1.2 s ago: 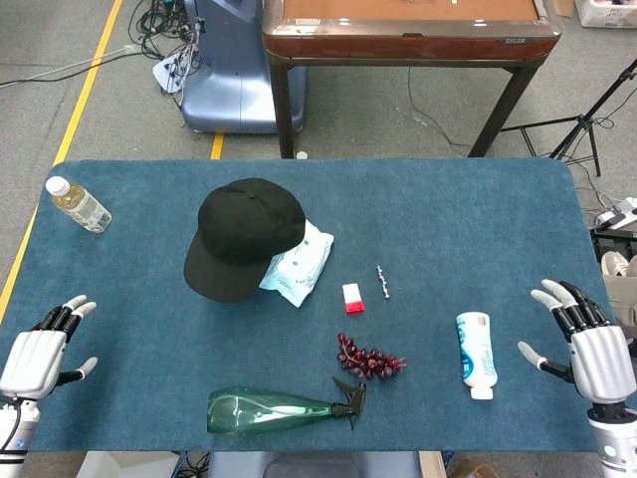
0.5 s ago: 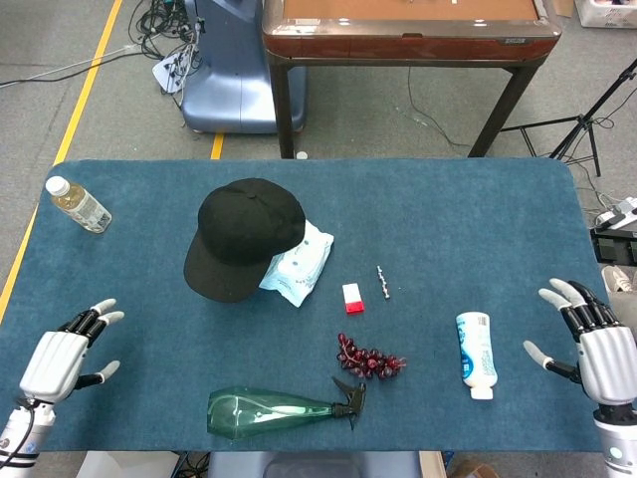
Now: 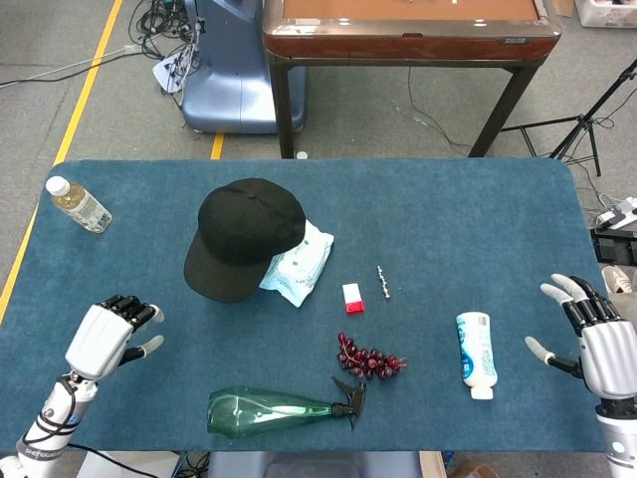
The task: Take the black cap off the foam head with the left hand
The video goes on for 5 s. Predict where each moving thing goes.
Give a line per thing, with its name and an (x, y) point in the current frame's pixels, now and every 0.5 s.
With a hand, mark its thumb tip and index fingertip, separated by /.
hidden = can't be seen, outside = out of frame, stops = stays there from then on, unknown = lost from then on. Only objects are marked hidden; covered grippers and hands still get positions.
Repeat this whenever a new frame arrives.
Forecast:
black baseball cap: (244, 237) (244, 237) (244, 237) (245, 236) (248, 236) (248, 234) (250, 232) (252, 226) (251, 215) (252, 206) (250, 197)
left robot hand: (162, 339)/(161, 320) (198, 320)/(201, 303) (212, 309)/(216, 292) (219, 300)/(219, 286) (224, 297)/(223, 287) (226, 291)/(225, 289) (228, 288)/(227, 286) (237, 280)/(236, 277) (244, 264)/(243, 261) (248, 250)/(248, 246) (248, 235)/(248, 230)
right robot hand: (527, 339)/(541, 287) (533, 339)/(550, 286) (538, 339)/(555, 286) (539, 339)/(558, 286) (538, 339)/(557, 286) (538, 339)/(557, 287) (538, 340)/(557, 287) stops

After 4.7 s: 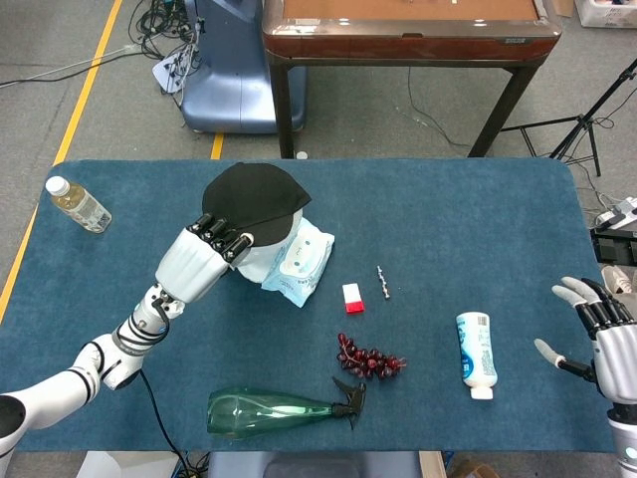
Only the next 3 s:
black baseball cap: (253, 204) (248, 192) (238, 178) (206, 169) (172, 204) (150, 238) (148, 255)
left robot hand: (250, 245)/(250, 242) (246, 228)/(246, 223) (236, 209)/(236, 202) (202, 197)/(202, 187) (167, 238)/(170, 228) (145, 273)/(150, 261) (142, 289)/(148, 273)

